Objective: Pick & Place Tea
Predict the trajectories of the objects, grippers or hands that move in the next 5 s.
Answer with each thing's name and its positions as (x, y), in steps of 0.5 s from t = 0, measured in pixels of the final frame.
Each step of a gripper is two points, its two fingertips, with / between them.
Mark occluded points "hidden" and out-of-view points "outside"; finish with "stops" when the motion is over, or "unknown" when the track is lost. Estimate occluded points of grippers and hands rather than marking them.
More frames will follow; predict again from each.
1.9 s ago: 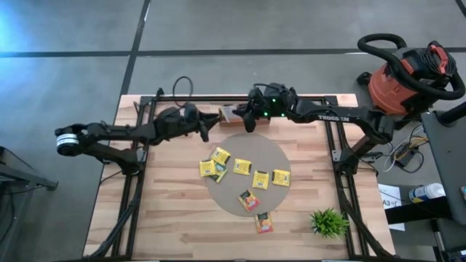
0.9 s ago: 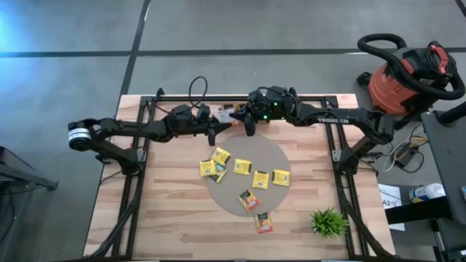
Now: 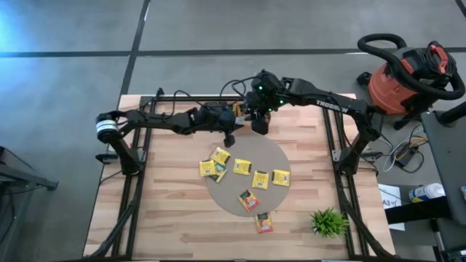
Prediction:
white tea packet: (242, 120) (245, 117) (247, 116) (251, 113) (259, 109) stops
robot's left gripper: (242, 125)/(243, 125) (247, 123)/(247, 124) (246, 124)/(246, 125) (237, 122)/(240, 126) (230, 126)/(232, 130) (230, 125)/(232, 129) (228, 123)/(231, 127) (220, 126)/(223, 130) (212, 134)/(215, 139) (215, 145)/(217, 150) (223, 161)/(224, 166)
robot's right gripper: (245, 120)/(245, 115) (248, 121)/(248, 116) (248, 120)/(248, 120) (258, 107)/(258, 107) (260, 110)/(260, 110) (260, 112)/(260, 112) (260, 118)/(260, 116) (260, 111)/(261, 106) (258, 136)/(259, 133) (267, 174)/(269, 171) (279, 198)/(280, 195)

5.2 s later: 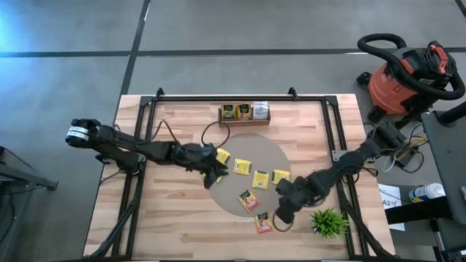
orange tea packet: (264, 223) (264, 223) (264, 223) (264, 223) (263, 223) (260, 222) (255, 221) (253, 221) (252, 218) (254, 213) (254, 213)
robot's left gripper: (227, 168)/(228, 173) (242, 198)/(243, 203) (259, 223)/(259, 229) (256, 235)/(256, 241) (258, 231)/(259, 237) (254, 228)/(255, 234) (251, 227)/(252, 233) (244, 225)/(245, 231) (245, 217)/(246, 224) (250, 202)/(252, 208) (248, 215)/(249, 221)
robot's right gripper: (283, 205)/(284, 203) (274, 212)/(276, 208) (270, 220)/(273, 216) (269, 218)/(272, 214) (269, 232)/(272, 228) (260, 232)/(262, 228) (258, 228)/(260, 225) (256, 227)/(257, 225) (255, 224)/(257, 222) (256, 225)/(257, 223) (259, 220)/(262, 217)

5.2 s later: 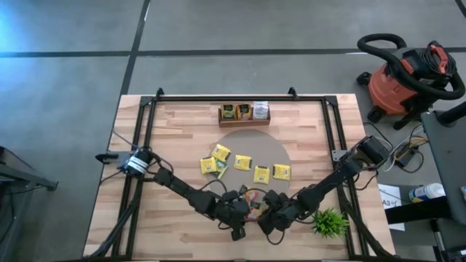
orange tea packet: (253, 213) (254, 213) (255, 213) (256, 214) (263, 186) (256, 146) (247, 118) (243, 112) stops
robot's left gripper: (246, 216)/(248, 223) (249, 219)/(250, 225) (250, 218)/(252, 225) (252, 218)/(253, 224) (248, 196)/(250, 202) (223, 153)/(227, 157) (206, 130)/(210, 133) (206, 126)/(209, 128) (203, 118)/(207, 120) stops
robot's right gripper: (259, 217)/(261, 214) (262, 209)/(266, 206) (259, 212)/(263, 208) (263, 213)/(263, 212) (268, 185)/(268, 185) (259, 144)/(259, 144) (249, 111)/(249, 111) (244, 111)/(244, 111) (245, 109)/(245, 109) (246, 112)/(246, 112) (248, 115)/(248, 114)

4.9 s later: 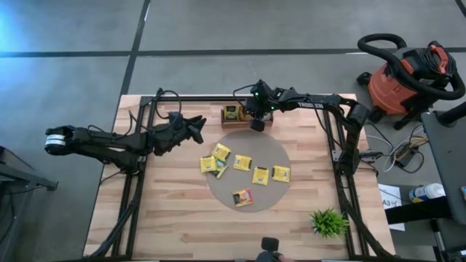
robot's left gripper: (202, 116)/(206, 118) (202, 116)/(206, 118) (202, 116)/(206, 118) (202, 118)/(206, 120) (208, 130)/(211, 132) (211, 156)/(213, 158) (209, 179)/(211, 181) (221, 193)/(223, 197) (228, 191)/(229, 197) (228, 191)/(230, 196) (230, 194)/(232, 198)
robot's right gripper: (248, 114)/(248, 114) (252, 118)/(253, 114) (251, 127)/(252, 124) (250, 146)/(251, 144) (250, 160)/(250, 159) (255, 191)/(256, 188) (245, 210)/(246, 207) (250, 205)/(252, 203) (243, 207)/(245, 206) (251, 204)/(252, 204) (251, 204)/(252, 204)

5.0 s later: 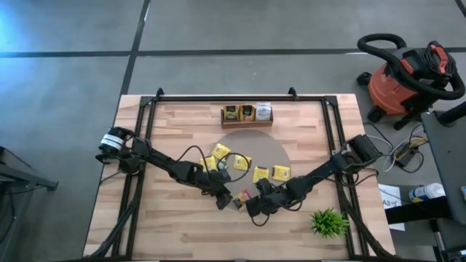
robot's left gripper: (230, 194)/(232, 198) (233, 198)/(236, 201) (236, 202)/(238, 205) (239, 205)/(239, 205) (230, 195)/(230, 195) (235, 182)/(235, 182) (236, 182)/(236, 182) (240, 184)/(240, 184) (245, 185)/(245, 185) (246, 182)/(246, 184) (234, 170)/(236, 174)
robot's right gripper: (251, 204)/(252, 204) (251, 205)/(252, 204) (250, 204)/(252, 204) (250, 204)/(251, 203) (250, 206)/(251, 204) (254, 190)/(254, 189) (255, 187)/(256, 185) (253, 192)/(255, 182) (254, 190)/(255, 183) (256, 188)/(256, 188) (258, 181)/(258, 181)

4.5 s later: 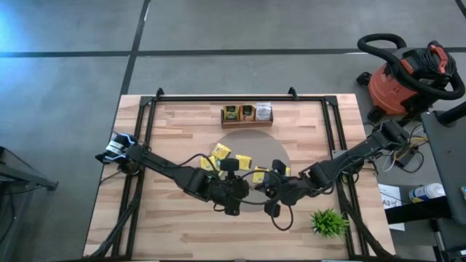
orange tea packet: hidden hidden hidden (243, 152) (242, 152) (241, 154) (236, 156) (235, 137) (235, 124) (240, 121) (242, 121)
robot's left gripper: (246, 182)/(246, 184) (234, 170)/(236, 174) (223, 166)/(223, 168) (232, 159)/(232, 161) (243, 156)/(243, 159) (243, 156)/(243, 157) (234, 163)/(234, 164) (235, 141)/(235, 141) (233, 129)/(233, 129) (240, 124)/(240, 125) (239, 126)/(239, 126)
robot's right gripper: (256, 188)/(256, 188) (258, 181)/(258, 181) (253, 161)/(253, 161) (246, 153)/(246, 153) (245, 152)/(246, 152) (245, 155)/(245, 154) (257, 166)/(258, 162) (252, 145)/(252, 141) (241, 128)/(241, 124) (243, 127)/(243, 124) (245, 125)/(245, 121)

